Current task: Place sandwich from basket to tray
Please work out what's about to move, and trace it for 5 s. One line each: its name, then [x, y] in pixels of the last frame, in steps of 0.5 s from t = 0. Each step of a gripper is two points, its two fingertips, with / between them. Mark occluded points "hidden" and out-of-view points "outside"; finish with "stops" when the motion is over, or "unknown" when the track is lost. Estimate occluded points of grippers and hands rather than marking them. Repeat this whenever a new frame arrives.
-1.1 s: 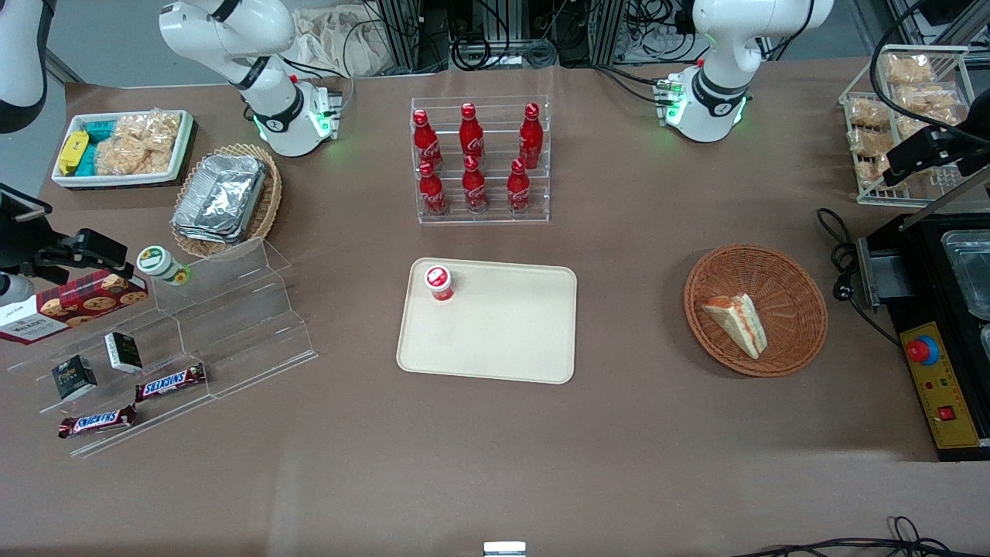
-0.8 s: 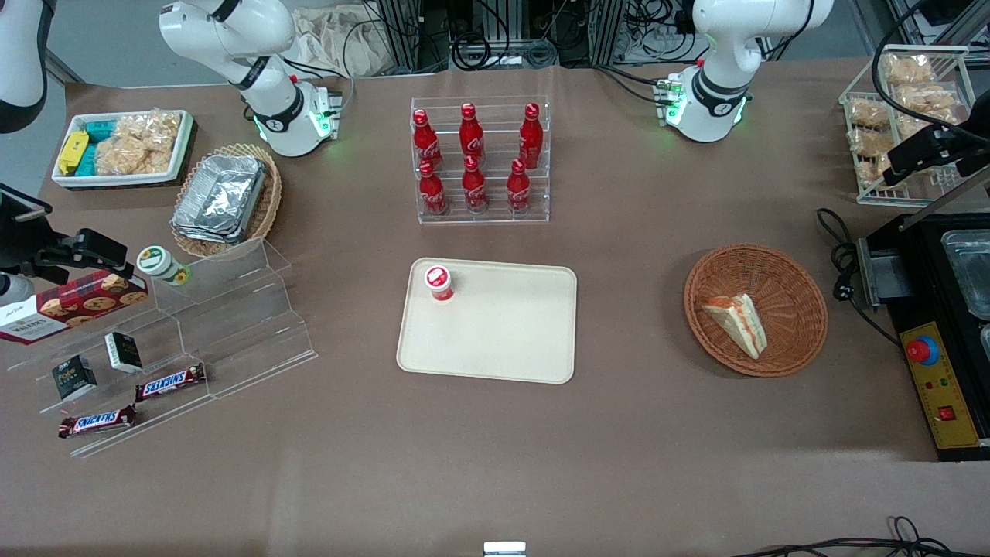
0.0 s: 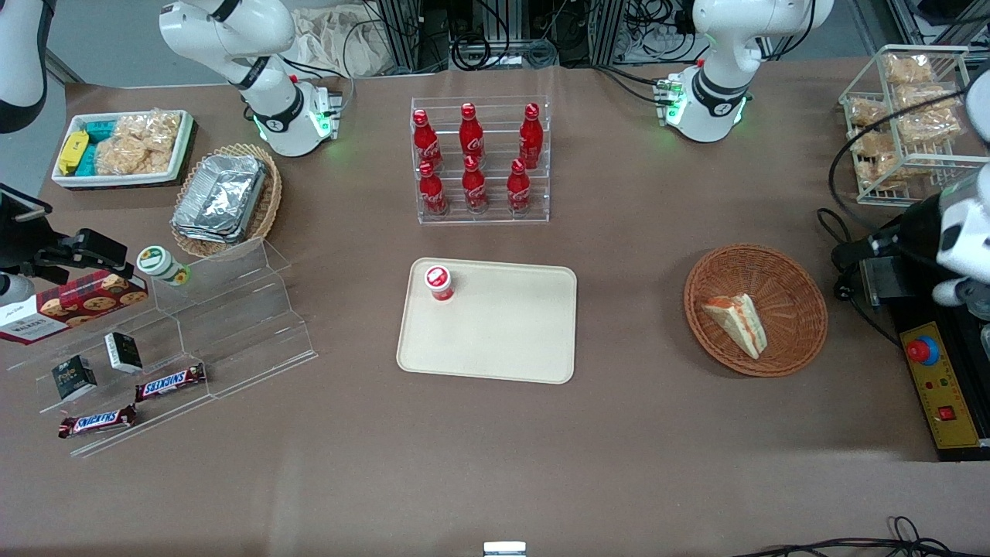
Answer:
triangular wrapped sandwich: [738, 322] [738, 322] [738, 322] [738, 322] [738, 323] [742, 327] [755, 305] [772, 260] [676, 223] [594, 272] [552, 310]
gripper: [842, 267]/[893, 249] [784, 323]/[820, 295] [747, 332]/[779, 306] [735, 330]/[766, 304] [737, 326]/[755, 311] [741, 333]/[753, 322] [765, 321]/[779, 310] [770, 258]/[790, 248] [668, 210]/[692, 204] [579, 245]/[600, 241] [535, 296]/[552, 293]

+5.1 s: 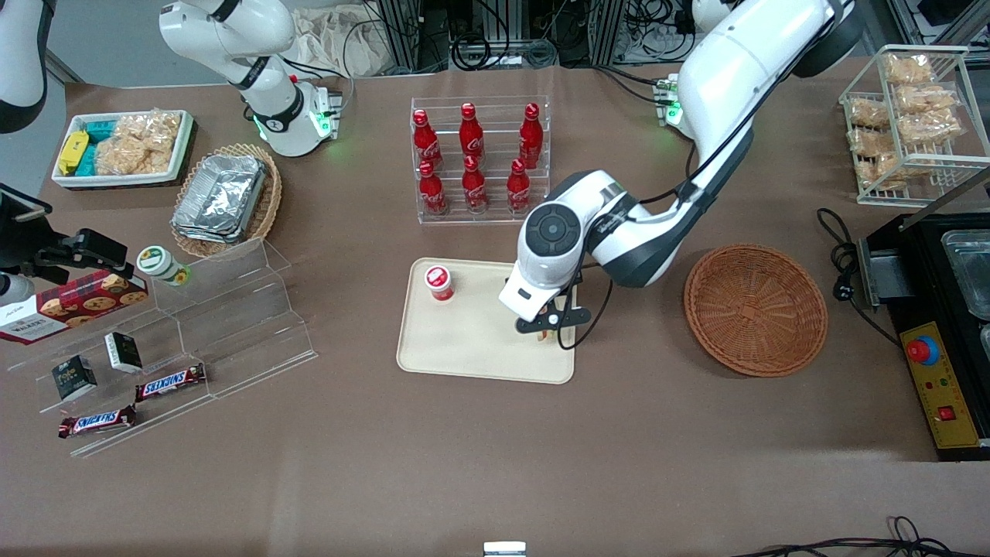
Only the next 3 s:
gripper: [533, 299]/[550, 296] [530, 307]/[547, 304] [517, 319]/[556, 309] [550, 326]/[593, 300] [631, 331]/[677, 301] [750, 305]/[806, 284] [827, 264]/[890, 253]

